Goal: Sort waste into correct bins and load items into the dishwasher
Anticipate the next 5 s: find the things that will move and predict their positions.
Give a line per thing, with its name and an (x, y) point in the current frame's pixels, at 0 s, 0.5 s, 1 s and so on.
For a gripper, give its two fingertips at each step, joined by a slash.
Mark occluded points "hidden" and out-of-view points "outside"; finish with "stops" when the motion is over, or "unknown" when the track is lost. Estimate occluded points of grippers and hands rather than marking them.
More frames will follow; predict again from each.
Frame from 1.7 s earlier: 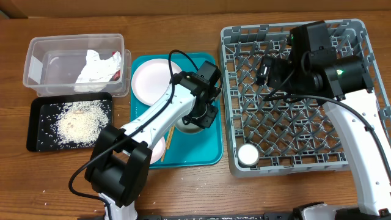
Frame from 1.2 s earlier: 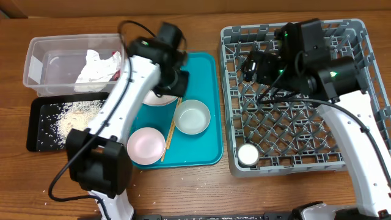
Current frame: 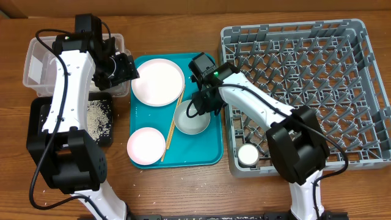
grey-white bowl: (192, 117) (190, 115) hidden hidden (265, 33) (260, 36) (256, 40) (253, 42) hidden hidden hidden
robot's left gripper: (119, 84)/(139, 76) (115, 85)/(142, 74) (115, 85)/(142, 74) (115, 85)/(142, 74) (115, 85)/(142, 74) (115, 85)/(142, 74) (115, 85)/(142, 74) (115, 85)/(142, 74) (115, 85)/(142, 74) (116, 85)/(142, 74) (95, 75)/(123, 61)
robot's right gripper: (200, 109)/(211, 105) (205, 106)/(205, 106) (212, 79)/(213, 79) (283, 15)/(283, 15) (279, 26)/(279, 26) (265, 31)/(265, 31) (263, 35)/(263, 35) (242, 48)/(249, 41) (218, 60)/(239, 44) (166, 85)/(192, 73) (162, 125)/(178, 120)

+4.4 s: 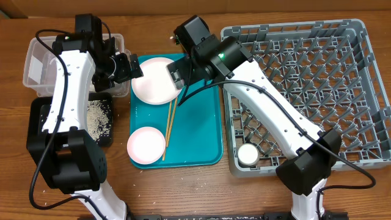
small pink bowl: (146, 145) (146, 145) (146, 145) (158, 133) (199, 75) (249, 65) (264, 76) (267, 80) (262, 85) (254, 96) hidden
robot's left gripper: (115, 85)/(142, 74) (106, 81)/(133, 68) (69, 61)/(99, 44) stops
robot's right gripper: (173, 78)/(201, 63) (166, 118)/(184, 114) (162, 142)/(170, 139) (172, 138)/(173, 138) (225, 71)/(225, 71) (271, 66)/(271, 66) (276, 80)/(276, 80) (277, 81)/(277, 81) (272, 89)/(272, 89) (239, 99)/(259, 93) (189, 75)/(215, 74)

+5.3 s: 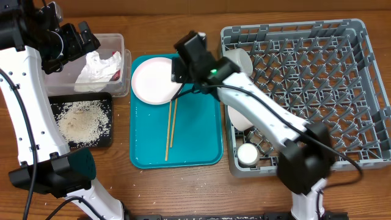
pink plate: (158, 81) (158, 81) (158, 82) (157, 90) (190, 80) (245, 56) (287, 40) (282, 46) (282, 50) (275, 56) (275, 56)
robot's right gripper: (174, 71)/(194, 71) (176, 88)/(188, 88) (181, 91)/(184, 91) (184, 92)/(184, 92) (200, 54)/(200, 54) (289, 16)/(289, 16) (298, 33)/(298, 33) (305, 32)/(305, 32) (299, 43)/(302, 42) (271, 43)/(304, 34) (214, 63)/(242, 56)

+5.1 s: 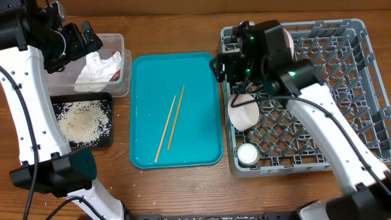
wooden chopstick: (176, 118) (176, 118) (176, 118) (178, 117) (182, 115) (186, 113) (230, 86) (267, 95) (272, 114) stops
robot's right gripper: (210, 66)/(234, 62) (181, 98)/(198, 98) (183, 112)/(191, 113) (176, 115)/(187, 116) (177, 121)/(180, 121) (187, 114)/(187, 114) (227, 87)/(227, 87) (268, 94)/(268, 94) (255, 96)/(267, 94) (170, 96)/(185, 95) (166, 119)/(176, 119)

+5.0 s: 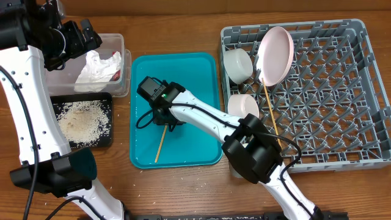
wooden chopstick: (165, 129) (175, 126) (213, 121) (257, 114) (272, 124) (271, 134) stops
robot's right gripper: (166, 119)/(176, 119) (176, 118)/(176, 118) (201, 64)/(202, 64) (270, 70)/(270, 70) (275, 104)/(279, 103) (269, 95)/(289, 93) (275, 53)/(313, 62) (279, 57)/(317, 68) (302, 45)/(345, 48) (293, 103)/(327, 103) (282, 120)/(314, 117)

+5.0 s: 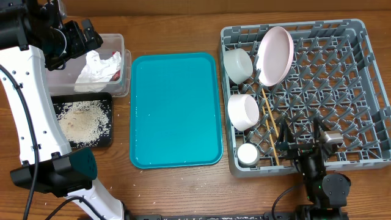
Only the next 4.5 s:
robot's left gripper: (72, 57)/(102, 41) (72, 57)/(102, 41) (72, 57)/(102, 41) (69, 57)/(99, 41) (80, 30)/(114, 27) (95, 91)/(130, 94) (107, 123)/(141, 126) (109, 127)/(143, 131) stops

